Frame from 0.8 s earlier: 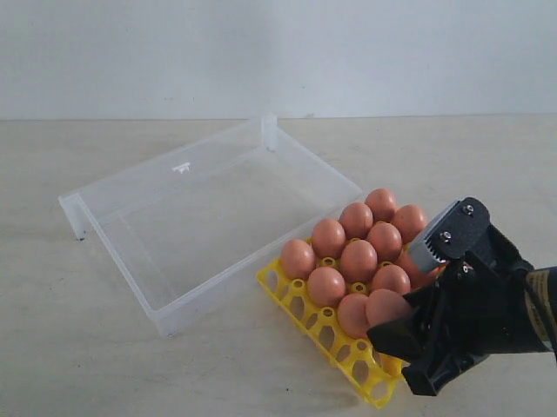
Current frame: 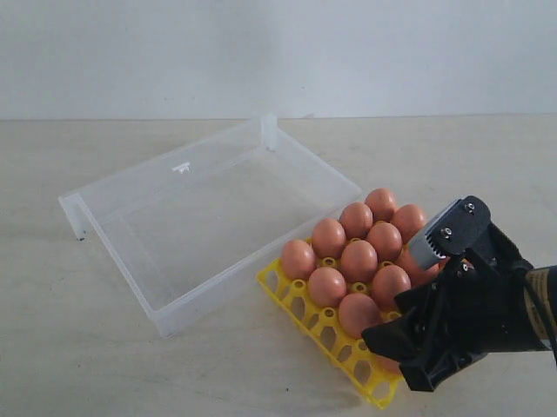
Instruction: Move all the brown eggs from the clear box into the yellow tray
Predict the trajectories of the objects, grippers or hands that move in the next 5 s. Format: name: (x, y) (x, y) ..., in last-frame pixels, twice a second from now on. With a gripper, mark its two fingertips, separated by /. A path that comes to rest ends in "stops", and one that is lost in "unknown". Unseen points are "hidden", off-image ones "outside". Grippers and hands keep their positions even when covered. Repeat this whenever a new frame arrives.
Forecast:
robot's right gripper: (365, 341)/(396, 304) (362, 330)/(396, 294) (408, 55)/(409, 54) outside outside outside outside outside outside outside outside

